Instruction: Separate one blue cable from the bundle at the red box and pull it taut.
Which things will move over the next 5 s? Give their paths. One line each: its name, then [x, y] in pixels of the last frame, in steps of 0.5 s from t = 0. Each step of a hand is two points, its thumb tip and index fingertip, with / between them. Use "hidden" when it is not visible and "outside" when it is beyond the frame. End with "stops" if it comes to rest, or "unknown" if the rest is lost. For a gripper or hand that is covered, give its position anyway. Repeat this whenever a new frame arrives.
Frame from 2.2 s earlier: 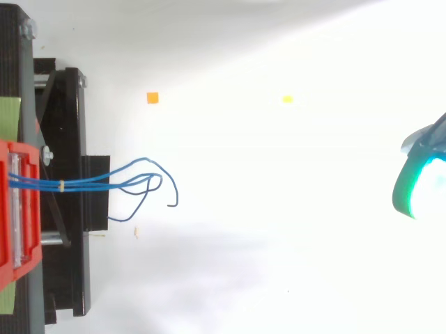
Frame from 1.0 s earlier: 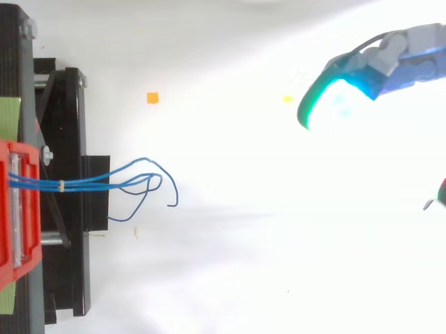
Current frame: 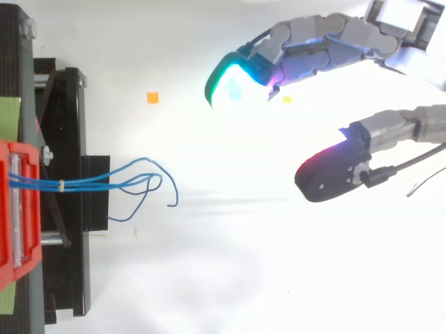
blue cable: [108, 175] [108, 175] [108, 175] [108, 175] [108, 175] [108, 176] [109, 179] [111, 177] [113, 177] [117, 182] [119, 189]
pair of blue cables: [105, 188] [105, 188] [105, 188] [105, 188] [105, 188] [105, 188] [105, 189] [106, 190] [109, 192] [112, 198] [115, 205]
robot hand with glowing fingertips: [293, 174]/[224, 115] [229, 163]/[177, 107] [184, 159]/[151, 115] [159, 177]/[123, 131] [138, 215]/[93, 165] [136, 242]/[87, 195] [139, 245]/[91, 208] [139, 233]/[90, 205] [133, 228]/[85, 205] [128, 229]/[84, 211] [124, 230]/[83, 220]

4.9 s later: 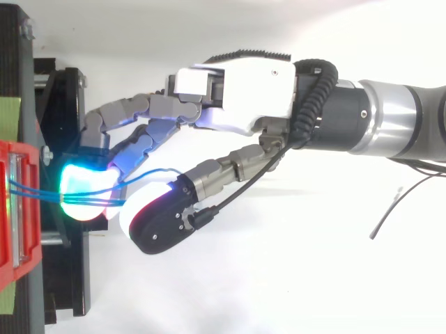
blue cable: [118, 186] [122, 199] [120, 211] [123, 212] [121, 208] [122, 204] [123, 202] [125, 201] [125, 203] [125, 205] [122, 205]
pair of blue cables: [114, 203] [117, 214] [117, 225] [118, 226] [117, 221] [118, 217] [119, 214] [120, 212] [120, 214] [119, 217] [116, 217]
robot hand with glowing fingertips: [125, 230]/[82, 218] [123, 232]/[85, 230] [124, 235]/[93, 241] [132, 239]/[100, 242] [129, 232]/[110, 240] [139, 237]/[114, 236] [145, 246]/[119, 234] [148, 251]/[123, 234] [147, 250]/[124, 237] [143, 248]/[123, 239] [142, 250]/[123, 237]

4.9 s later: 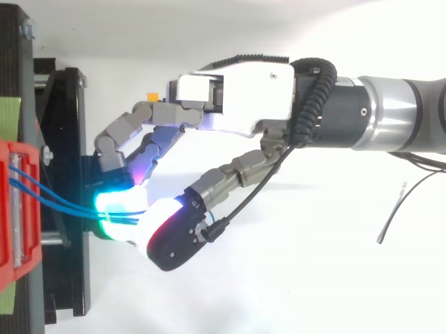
pair of blue cables: [117, 218] [113, 216] [118, 220] [120, 221] [121, 218] [121, 217] [122, 220] [122, 227] [123, 232] [123, 233] [106, 229]
robot hand with glowing fingertips: [141, 249]/[123, 239] [148, 252]/[127, 232] [156, 260]/[134, 239] [160, 260]/[141, 244] [171, 249]/[157, 237] [168, 243]/[158, 235] [170, 250]/[158, 239] [172, 257]/[157, 248] [182, 267]/[158, 248] [183, 268]/[160, 248] [176, 259]/[161, 249]

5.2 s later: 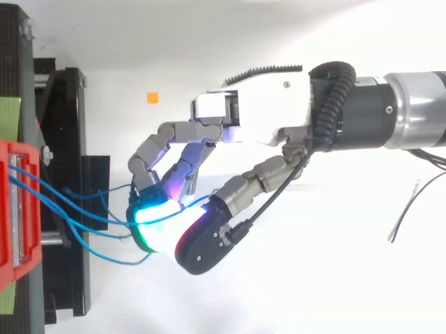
blue cable: [126, 213] [128, 214] [128, 216] [128, 217] [128, 218] [128, 218] [128, 222] [127, 226] [125, 230] stops
pair of blue cables: [96, 227] [104, 232] stops
robot hand with glowing fingertips: [171, 253]/[161, 249] [161, 242]/[159, 250] [153, 237]/[157, 251] [156, 242]/[156, 252] [160, 244]/[156, 253] [161, 242]/[155, 252] [162, 245]/[153, 251] [162, 249]/[149, 251] [162, 253]/[144, 251] [157, 254]/[146, 252] [156, 254]/[146, 252]

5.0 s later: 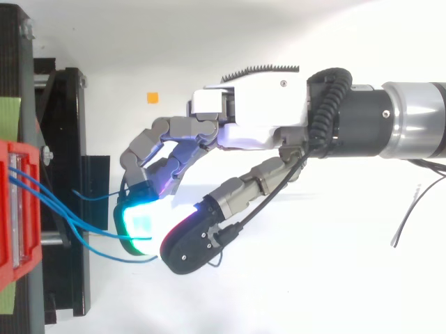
blue cable: [125, 230] [129, 228] [133, 227] [136, 225] [140, 221] [148, 213] [157, 201] [159, 202] [160, 211] [160, 218] [160, 221]
pair of blue cables: [101, 231] [101, 231] [101, 230] [101, 230] [101, 230] [101, 230] [98, 234] [97, 236] [90, 246] stops
robot hand with glowing fingertips: [156, 254]/[146, 252] [166, 251]/[157, 252] [175, 248]/[168, 252] [184, 244]/[177, 251] [190, 237]/[183, 246] [207, 229]/[199, 237] [230, 217]/[221, 225] [234, 219]/[226, 224] [238, 234]/[231, 235] [243, 245]/[234, 243] [243, 249]/[234, 245]

